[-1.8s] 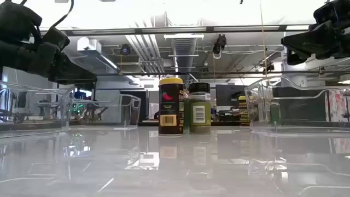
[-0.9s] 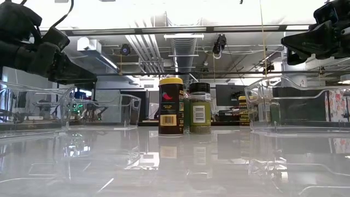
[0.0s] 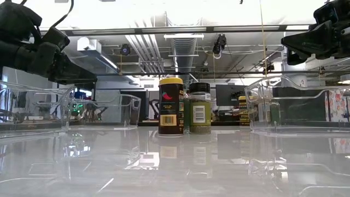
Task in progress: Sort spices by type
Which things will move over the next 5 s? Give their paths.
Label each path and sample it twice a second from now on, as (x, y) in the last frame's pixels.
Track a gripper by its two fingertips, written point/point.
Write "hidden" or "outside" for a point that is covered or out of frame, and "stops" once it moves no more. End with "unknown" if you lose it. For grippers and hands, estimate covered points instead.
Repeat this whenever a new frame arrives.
robot's right gripper: (283, 49)/(283, 49) (281, 37)/(281, 37) (282, 8)/(282, 8) outside (229, 44)/(229, 47) (195, 55)/(202, 64) (182, 39)/(190, 52) (192, 53)/(194, 61) (194, 77)/(192, 83) (202, 91)/(198, 94) (203, 94)/(199, 96)

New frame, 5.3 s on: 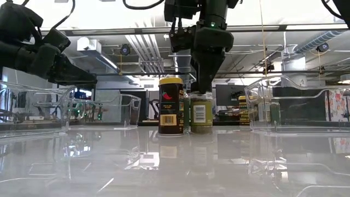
olive-label spice jar with black cap: (201, 108) (207, 83) (258, 34) (306, 64) (285, 91) (286, 104) (283, 105) stops
robot's right gripper: (201, 94)/(199, 96) (205, 65)/(207, 70) (255, 23)/(264, 28) (296, 54)/(311, 53) (276, 80)/(292, 79) (275, 92)/(292, 92) (272, 92)/(291, 92) (271, 91)/(293, 92) (261, 76)/(290, 79) (233, 51)/(257, 59) (186, 30)/(199, 43)

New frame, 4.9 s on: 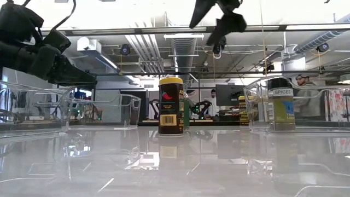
green-label glass spice jar: (180, 108) (180, 108) (180, 108) (180, 108) (180, 108) (179, 106) (175, 92) (170, 79) (168, 50) (178, 9) hidden
robot's right gripper: (190, 29)/(205, 44) (172, 40)/(183, 50) (171, 63)/(185, 70) (164, 73)/(187, 82) (163, 89)/(188, 95) (165, 93)/(190, 98) (169, 94)/(185, 97) (165, 84)/(178, 88) (160, 35)/(171, 42) outside outside

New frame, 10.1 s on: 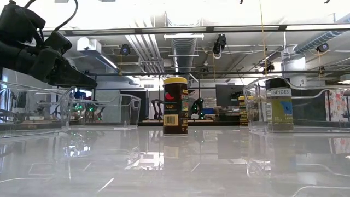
robot's right gripper: outside outside outside outside outside (233, 26)/(245, 27) (265, 57)/(285, 53) (268, 76)/(286, 74) (268, 92)/(288, 89) (263, 94)/(282, 93) (263, 102)/(282, 101)

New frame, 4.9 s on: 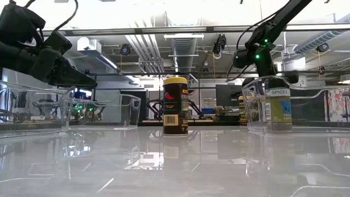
green-label glass spice jar: hidden hidden hidden hidden hidden (261, 63) (254, 33) (269, 2) hidden hidden hidden
robot's right gripper: (265, 101)/(284, 100) (264, 103)/(279, 102) (268, 103)/(280, 103) (269, 104)/(280, 104) (265, 91)/(276, 91) (255, 52)/(265, 53) (250, 19)/(258, 25) outside outside outside outside

